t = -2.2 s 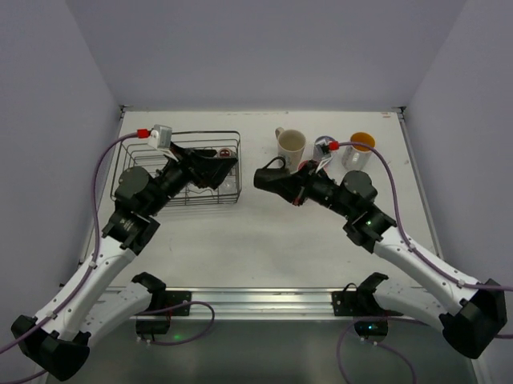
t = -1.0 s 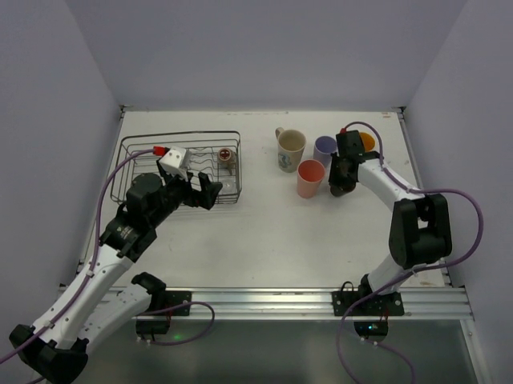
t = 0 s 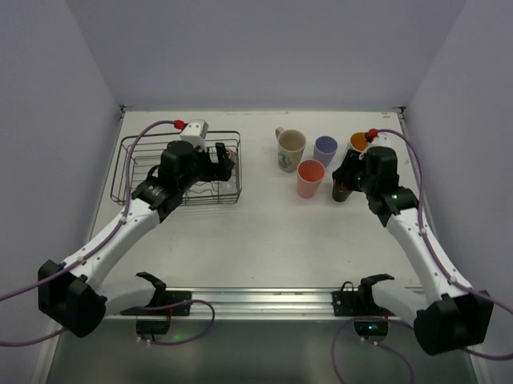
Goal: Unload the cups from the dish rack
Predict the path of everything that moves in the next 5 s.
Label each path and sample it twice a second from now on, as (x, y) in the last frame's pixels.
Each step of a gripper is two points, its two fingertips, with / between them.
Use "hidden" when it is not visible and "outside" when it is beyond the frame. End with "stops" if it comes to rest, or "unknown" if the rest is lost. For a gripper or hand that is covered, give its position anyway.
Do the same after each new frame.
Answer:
small brown striped mug: (226, 158) hidden (226, 158) (225, 157) (223, 148) (229, 151) (247, 174) (253, 180) (255, 182) (265, 180) (270, 182)
robot's left gripper: (207, 161)/(233, 163) (217, 151)/(235, 151) (218, 150)/(237, 152) (220, 151)/(234, 153) (212, 137)/(227, 138) (214, 144)/(229, 144) (233, 169)/(242, 171) (242, 175)/(247, 179) (237, 172)/(247, 178) (203, 163)/(227, 168) (182, 177)/(210, 179)
robot's right gripper: (336, 172)/(347, 175) (334, 179)/(338, 179) (331, 178)/(335, 178) (331, 177)/(335, 178) (315, 177)/(322, 177) (275, 182)/(284, 179) (263, 184)/(269, 182) (258, 184)/(259, 182) (255, 185)/(255, 185) (266, 176)/(266, 176) (265, 186)/(265, 186)

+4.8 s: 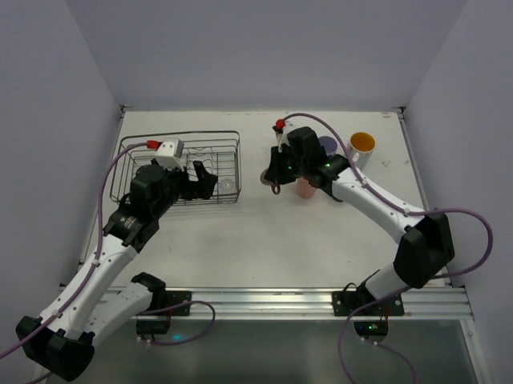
small brown striped mug: (272, 178) (269, 188) stops
small clear glass: (227, 186) (227, 186) (227, 186) hidden hidden hidden hidden (240, 167) (249, 177) (257, 187) (261, 190)
robot's left gripper: (190, 174)/(217, 176) (180, 178)/(208, 180) (192, 182)/(218, 185) (213, 183)/(229, 185) (218, 183)/(237, 186) (218, 184)/(235, 187) (220, 179)/(233, 181) (219, 156)/(232, 157) (240, 173)/(247, 177) (248, 183)/(250, 188) (250, 184)/(252, 192)
robot's right gripper: (267, 177)/(267, 177) (260, 190)/(260, 190) (259, 197)/(265, 193) (254, 188)/(270, 181) (266, 188)/(281, 181) (266, 188)/(280, 182) (261, 189)/(276, 182) (249, 193)/(260, 186) (255, 195)/(263, 186) (258, 197)/(262, 189) (255, 198)/(255, 197)

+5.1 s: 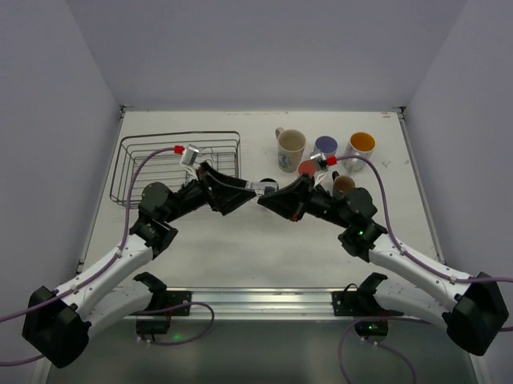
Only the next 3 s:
small clear glass: (262, 190) (290, 196) hidden (304, 212) stops
robot's left gripper: (249, 182)/(255, 192) (216, 166)/(239, 176) (184, 181)/(213, 188) (180, 181)/(209, 188) (176, 180)/(205, 186) (176, 179)/(205, 185) (157, 160)/(188, 166)
robot's right gripper: (259, 200)/(259, 199) (284, 195)/(285, 195) (300, 215)/(301, 215) (295, 216)/(297, 215) (290, 217)/(299, 214) (289, 187)/(317, 181) (371, 188)/(395, 182)

